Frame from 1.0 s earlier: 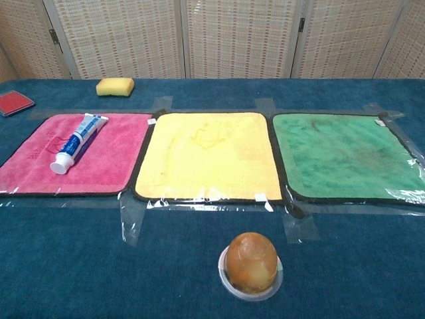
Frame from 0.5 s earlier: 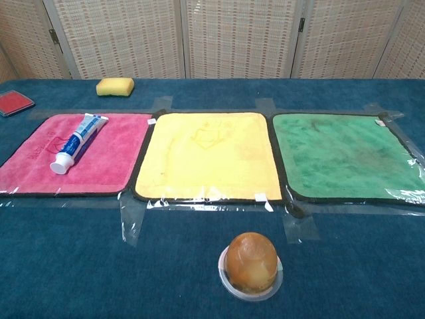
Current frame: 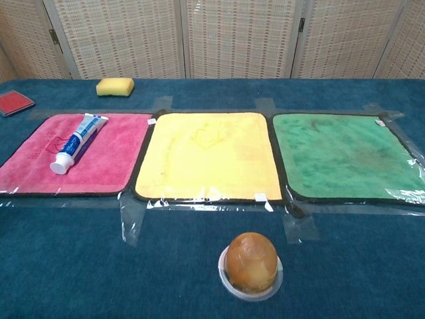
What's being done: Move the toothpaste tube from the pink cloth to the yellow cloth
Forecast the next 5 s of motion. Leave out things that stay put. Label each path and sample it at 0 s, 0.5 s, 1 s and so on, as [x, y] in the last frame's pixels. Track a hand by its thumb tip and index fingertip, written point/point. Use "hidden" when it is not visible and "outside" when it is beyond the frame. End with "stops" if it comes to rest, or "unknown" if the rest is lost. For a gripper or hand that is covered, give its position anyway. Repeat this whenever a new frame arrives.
blue and white toothpaste tube: [79, 142] [79, 142] [79, 142] [79, 142] [79, 142] [79, 142] [82, 142] [113, 139] [136, 134] stops
five-fingered robot hand: outside [9, 93]/[40, 81] [33, 103]/[57, 76] [27, 119]/[62, 78] [38, 138]/[77, 104] [50, 140]/[90, 108] [72, 143]/[114, 114] [106, 141]/[148, 109] [131, 132]/[169, 92] [98, 124]/[134, 88] [109, 125]/[145, 92]

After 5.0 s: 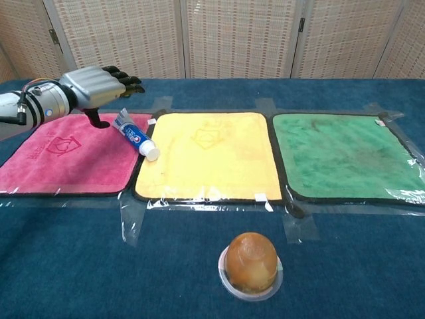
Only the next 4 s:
blue and white toothpaste tube: [135, 135] [135, 135] [165, 138] [179, 144] [179, 146] [179, 146] [191, 148] [210, 156] [209, 156]
five-fingered robot hand: [109, 125]/[144, 91] [117, 132]/[153, 104] [153, 138]/[191, 112] [182, 142]/[224, 114] [154, 138]/[193, 109] [145, 138]/[178, 109] [168, 141]/[202, 112] [185, 138]/[219, 105] [169, 118]/[197, 79]

